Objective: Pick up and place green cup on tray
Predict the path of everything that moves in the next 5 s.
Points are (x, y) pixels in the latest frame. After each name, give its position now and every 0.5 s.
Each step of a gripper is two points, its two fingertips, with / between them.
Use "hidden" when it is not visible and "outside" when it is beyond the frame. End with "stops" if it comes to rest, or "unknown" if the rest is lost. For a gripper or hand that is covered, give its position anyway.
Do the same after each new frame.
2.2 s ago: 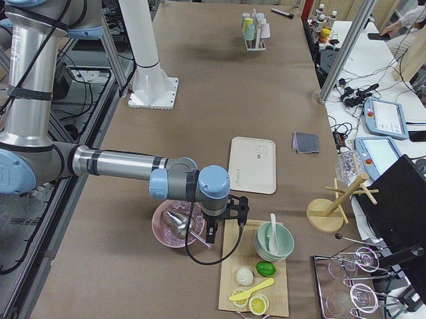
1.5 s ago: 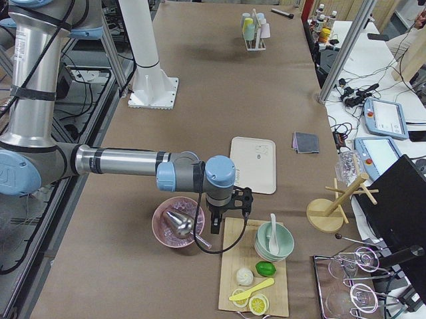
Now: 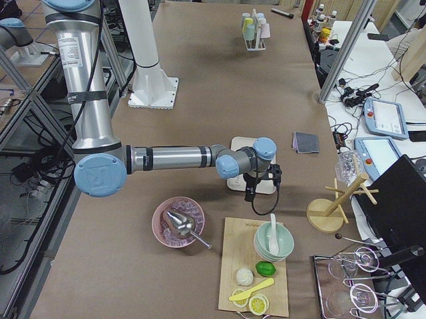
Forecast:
cream tray: (252, 165) (252, 165) (252, 165) (252, 165) (252, 166) (251, 164) (251, 151) (250, 139) (250, 120) (247, 99) (241, 86)
robot's left gripper: outside outside outside/(231, 4) (235, 5)/(224, 11) (234, 18)/(221, 24) (235, 22)/(224, 25) (239, 34)/(232, 32) (242, 35)/(236, 31) (244, 34)/(239, 28) (246, 35)/(242, 29) (248, 36)/(243, 30)
robot's right gripper: (247, 182)/(247, 200) (245, 180)/(245, 197) (243, 186)/(243, 201) (243, 190)/(243, 199) (243, 194)/(243, 196) (244, 191)/(244, 193) (246, 179)/(246, 181) (245, 165)/(245, 166) (247, 145)/(247, 146) (243, 119)/(243, 120) (234, 101)/(234, 102)

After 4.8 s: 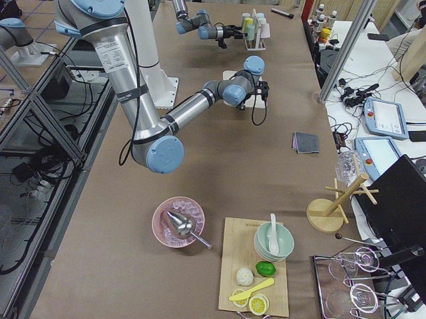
cream tray: (244, 88) (238, 82) (233, 79) (231, 83) (229, 86) stops
green cup: (249, 33) (249, 33) (249, 32) (249, 31) (250, 30) (249, 23) (249, 15) (248, 15) (246, 22) (240, 39) (239, 57)
robot's left gripper: (248, 35)/(243, 29) (249, 37)/(243, 31) (250, 36)/(245, 30) (251, 37)/(246, 30) (253, 37)/(247, 31) (255, 33)/(250, 28) (254, 23)/(250, 19) (252, 5)/(249, 4) (251, 15)/(247, 20) (245, 38)/(238, 46) (244, 59)/(236, 65)
robot's right gripper: (238, 107)/(238, 108) (228, 96)/(228, 97) (223, 94)/(222, 95) (221, 98)/(221, 99) (223, 96)/(222, 102) (234, 96)/(235, 110) (232, 124)/(237, 139) (218, 154)/(223, 172) (212, 173)/(215, 193) (208, 192)/(210, 214) (207, 201)/(207, 224)

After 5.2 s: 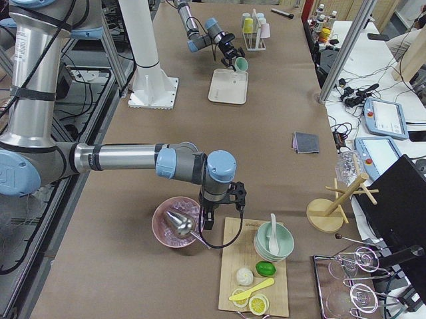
green cup: (240, 64) (235, 71) (229, 77) (227, 81) (228, 81) (229, 81) (230, 83) stops
robot's left gripper: (245, 66)/(237, 71) (237, 78)/(229, 81) (232, 82)/(223, 84) (233, 83)/(224, 86) (234, 83)/(225, 86) (235, 82)/(226, 85) (235, 77)/(223, 82) (235, 66)/(223, 70) (244, 46)/(232, 52) (266, 24)/(258, 33) (263, 1)/(260, 8)

